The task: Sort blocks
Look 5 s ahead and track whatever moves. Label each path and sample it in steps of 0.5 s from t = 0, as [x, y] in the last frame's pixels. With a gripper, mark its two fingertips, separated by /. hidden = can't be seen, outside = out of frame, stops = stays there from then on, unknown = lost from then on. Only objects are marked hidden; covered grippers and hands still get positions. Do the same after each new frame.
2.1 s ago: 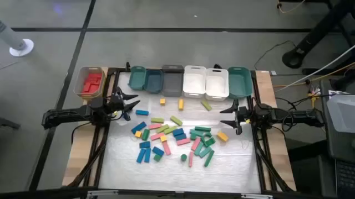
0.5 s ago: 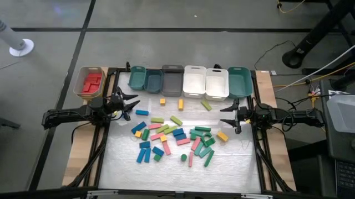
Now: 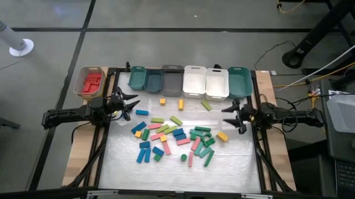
yellow block: [222, 136] [222, 136] [222, 136] [222, 136] hidden hidden hidden hidden [195, 85] [194, 81] hidden
robot's left gripper: [138, 96]/[140, 100] [138, 96]/[140, 100] [138, 96]/[140, 100] [138, 96]/[140, 100] [138, 96]/[140, 100] [138, 96]/[140, 100] [138, 96]/[140, 100] [138, 96]/[140, 100] [140, 100]/[141, 104] [143, 106]/[144, 110] [143, 111]/[144, 115]
robot's right gripper: [223, 119]/[221, 110] [221, 108]/[221, 101] [215, 130]/[218, 124] [221, 135]/[225, 130] [219, 139]/[223, 132] [220, 137]/[223, 132] [214, 133]/[216, 129] [200, 108]/[201, 103] [193, 88]/[194, 82] [192, 88]/[194, 81] [183, 84]/[185, 76]

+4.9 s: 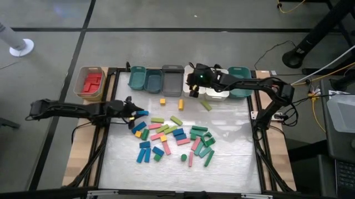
blue block: [142, 112] [142, 112] [142, 114] [143, 117] [144, 115] [147, 107] [148, 84] [151, 80] [154, 82] stops
robot's left gripper: [144, 111]/[145, 115] [142, 109]/[143, 113] [142, 112]/[143, 116] [142, 115]/[143, 119] [143, 116]/[144, 118] [150, 107]/[150, 109] [146, 80]/[148, 82] [150, 80]/[153, 82] [154, 77]/[157, 79] [154, 77]/[157, 80] [152, 81]/[156, 83]
robot's right gripper: [186, 83]/[187, 76] [178, 93]/[179, 85] [178, 109]/[177, 100] [182, 118]/[180, 110] [185, 118]/[183, 111] [192, 117]/[191, 110] [193, 122]/[191, 114] [186, 122]/[186, 115] [178, 111]/[182, 105] [178, 106]/[185, 103] [179, 106]/[184, 104]

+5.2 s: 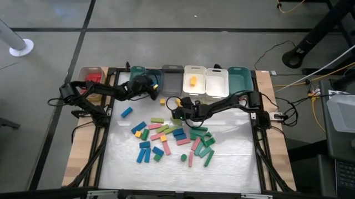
yellow block: [179, 103] hidden hidden hidden hidden hidden hidden [198, 95] [199, 90] stops
lime green block: [158, 120] [158, 120] [158, 120] [158, 120] [158, 120] [158, 120] [159, 118] [161, 106] [155, 87] [157, 80] [165, 80]
robot's left gripper: [155, 84]/[158, 87] [158, 83]/[161, 87] [154, 97]/[155, 101] [154, 114]/[154, 118] [154, 118]/[153, 123] [155, 118]/[155, 123] [156, 117]/[156, 120] [160, 106]/[160, 109] [152, 86]/[153, 88] [153, 83]/[155, 85] [165, 82]/[167, 84]
robot's right gripper: [180, 106]/[184, 104] [173, 108]/[176, 105] [187, 94]/[190, 91] [197, 91]/[201, 86] [197, 94]/[200, 88] [194, 99]/[197, 92] [192, 101]/[195, 94] [193, 111]/[196, 105] [194, 99]/[197, 94] [190, 107]/[192, 101] [184, 127]/[184, 120]

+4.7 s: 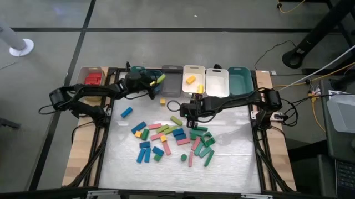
lime green block: [160, 80] [168, 80] [172, 90] stops
pink block: [183, 142] [183, 142] [183, 142] [183, 142] [183, 141] [183, 140] [181, 139] [185, 135] hidden hidden [217, 80]
robot's left gripper: [159, 81]/[160, 83] [167, 81]/[168, 84] [169, 80]/[172, 84] [173, 86]/[175, 91] [173, 87]/[175, 92] [173, 87]/[175, 92] [173, 87]/[175, 92] [173, 87]/[175, 92] [173, 87]/[175, 92] [173, 87]/[175, 92] [171, 90]/[173, 95]
robot's right gripper: [188, 115]/[190, 108] [186, 135]/[186, 128] [187, 143]/[187, 136] [188, 143]/[188, 136] [188, 143]/[188, 136] [187, 142]/[187, 136] [187, 141]/[187, 137] [192, 133]/[191, 129] [208, 111]/[207, 107] [218, 86]/[219, 83] [221, 82]/[223, 79]

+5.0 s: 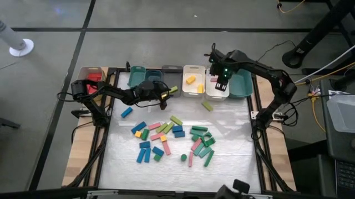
pink block: [217, 80] [220, 80] [218, 82] [216, 82] [218, 86] [220, 88] stops
lime green block: [162, 128] [162, 128] [162, 128] [162, 128] [162, 128] [162, 128] [162, 127] [162, 125] [162, 122] [166, 112] [168, 100]
pink block: [154, 126] [154, 126] [154, 126] [154, 126] hidden hidden hidden hidden hidden [152, 115] [152, 115]
robot's left gripper: [171, 90]/[173, 95] [171, 91]/[173, 95] [175, 93]/[177, 98] [176, 104]/[177, 110] [164, 121]/[165, 126] [163, 121]/[164, 126] [163, 124]/[164, 130] [163, 122]/[164, 127] [163, 121]/[163, 123] [167, 115]/[167, 116] [167, 84]/[168, 86]
robot's right gripper: [221, 82]/[223, 79] [223, 84]/[225, 81] [221, 85]/[223, 82] [220, 86]/[222, 83] [217, 84]/[220, 79] [217, 84]/[220, 79] [217, 84]/[220, 79] [216, 85]/[219, 80] [214, 86]/[217, 81] [209, 89]/[211, 82] [200, 105]/[200, 98]

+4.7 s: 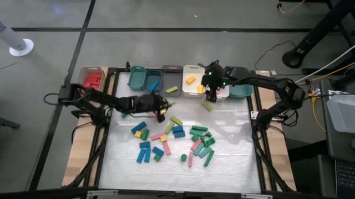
lime green block: [169, 105] [167, 97] [166, 89] stops
pink block: [152, 115] [152, 115] [152, 115] [152, 115] [152, 115] [153, 115] [160, 112] [172, 103] [175, 99] [176, 97] [176, 96]
robot's left gripper: [171, 103]/[171, 104] [165, 80]/[166, 81] [165, 76]/[167, 80] [161, 101]/[161, 106] [154, 112]/[153, 116] [153, 115]/[151, 120] [165, 110]/[165, 112] [175, 101]/[175, 104] [176, 95]/[177, 99] stops
robot's right gripper: [204, 94]/[206, 87] [198, 112]/[197, 104] [194, 117]/[192, 109] [194, 117]/[193, 109] [194, 117]/[193, 109] [194, 117]/[193, 109] [187, 116]/[187, 108] [180, 101]/[183, 96] [177, 100]/[180, 95] [176, 98]/[178, 94] [177, 97]/[178, 96]

